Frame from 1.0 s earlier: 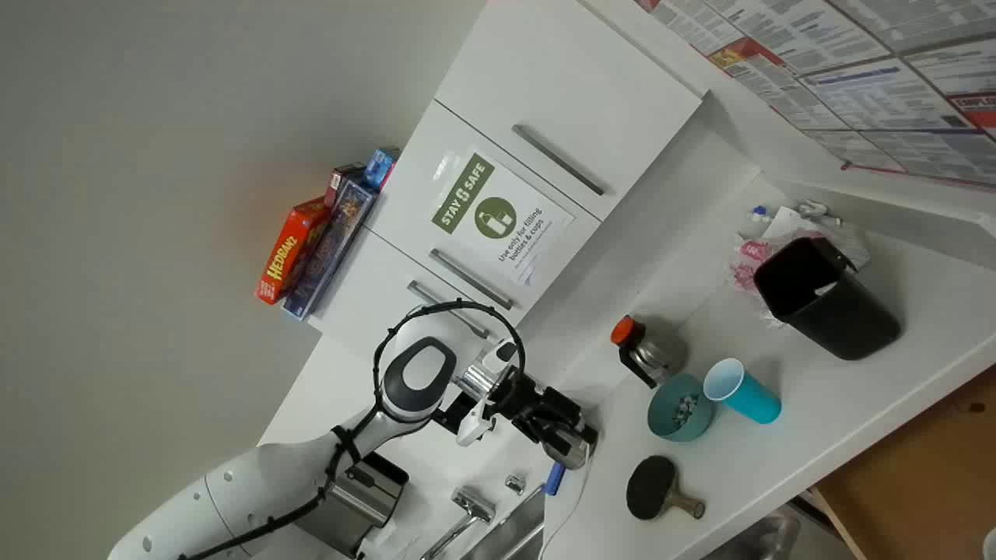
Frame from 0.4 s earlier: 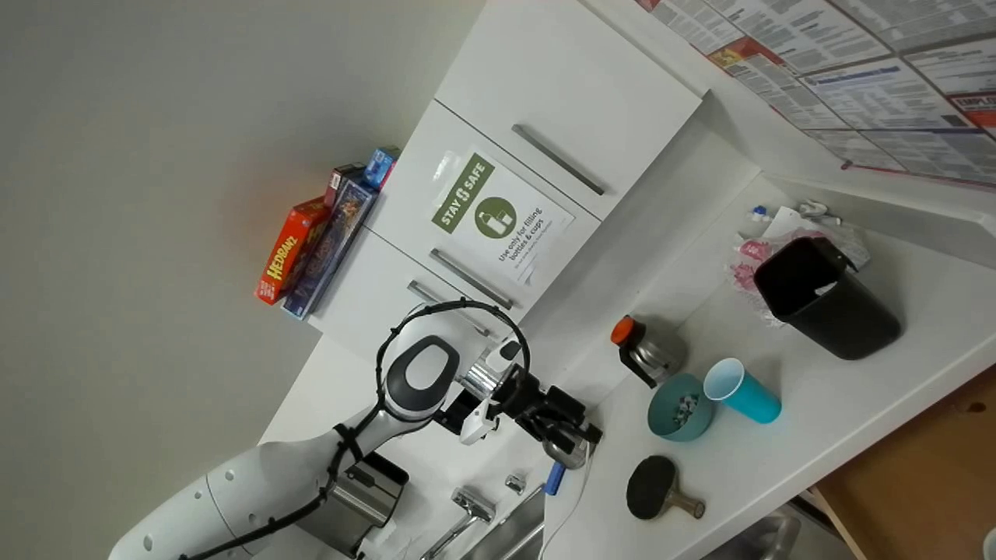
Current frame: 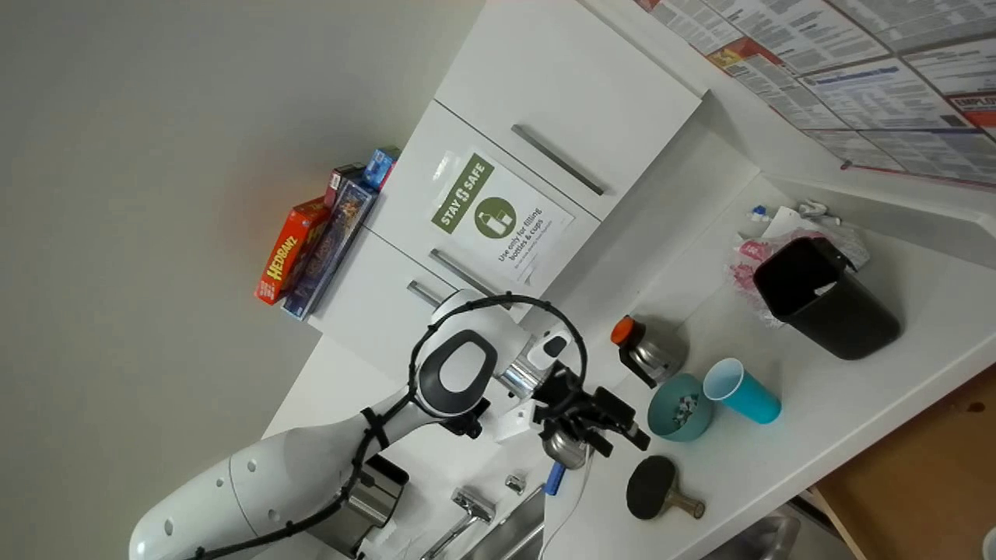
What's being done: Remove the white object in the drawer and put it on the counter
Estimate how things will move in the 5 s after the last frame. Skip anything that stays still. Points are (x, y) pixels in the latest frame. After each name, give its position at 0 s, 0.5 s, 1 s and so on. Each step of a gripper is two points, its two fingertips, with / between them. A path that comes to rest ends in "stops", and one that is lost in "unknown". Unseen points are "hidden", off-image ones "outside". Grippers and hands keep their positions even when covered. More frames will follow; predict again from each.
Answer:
gripper: (647, 443)/(612, 451) (755, 471)/(704, 475) (778, 483)/(723, 485) (826, 470)/(769, 484) (933, 497)/(864, 523) (987, 516)/(913, 544) (987, 516)/(915, 544) outside/(948, 544) outside/(971, 546) outside/(986, 548) outside

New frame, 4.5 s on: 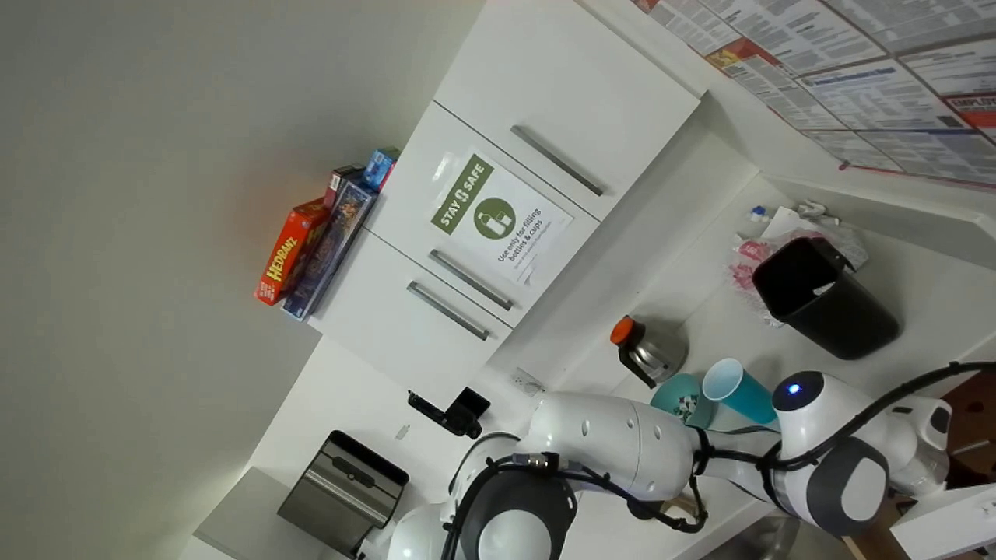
white knobbed lid: hidden hidden hidden (910, 474) (792, 437) (758, 460) (743, 473) (737, 472) stops
gripper: outside/(988, 548) outside outside/(990, 529) (916, 451)/(883, 463) (794, 417)/(770, 429) (757, 440)/(738, 454) (738, 454)/(724, 471) (728, 453)/(716, 471) (723, 444)/(704, 475) (714, 439)/(692, 474) (698, 438)/(678, 474)

